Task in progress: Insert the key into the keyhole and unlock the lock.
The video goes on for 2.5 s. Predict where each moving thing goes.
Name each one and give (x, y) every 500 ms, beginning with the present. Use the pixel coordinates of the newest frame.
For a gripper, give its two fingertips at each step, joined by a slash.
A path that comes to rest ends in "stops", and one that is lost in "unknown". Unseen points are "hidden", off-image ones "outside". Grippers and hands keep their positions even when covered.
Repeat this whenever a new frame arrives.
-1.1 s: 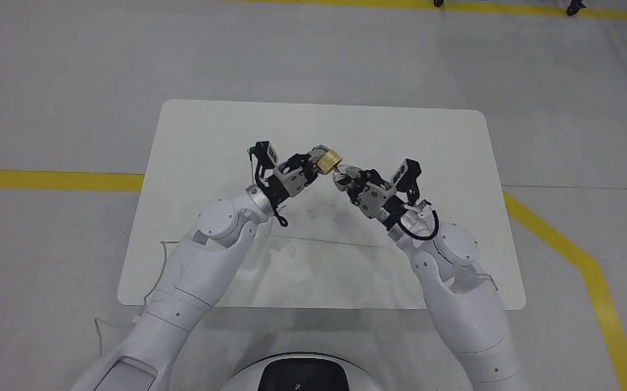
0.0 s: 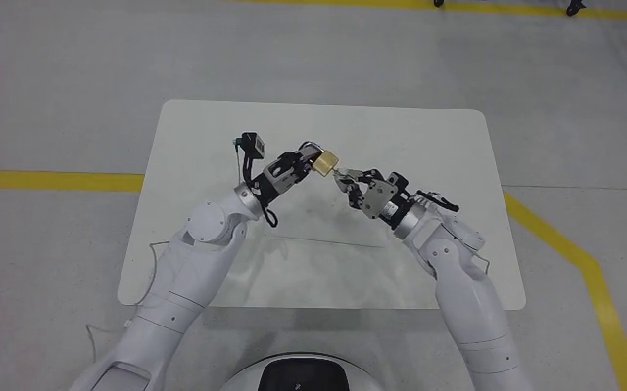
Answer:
brass padlock: (320, 159) (312, 152) (303, 145) (301, 172) (299, 199) (298, 199)
small silver key: (335, 171) (326, 162) (316, 152) (310, 181) (304, 210) (302, 211)
left gripper: (315, 148)/(321, 156) (306, 141)/(312, 150) (296, 135)/(302, 143) (299, 161)/(300, 169) (302, 188)/(299, 195) (252, 139)/(248, 150)
right gripper: (335, 175)/(337, 170) (335, 182)/(356, 152) (335, 190)/(374, 135) (376, 171)/(428, 120) (417, 152)/(481, 106) (418, 151)/(482, 106)

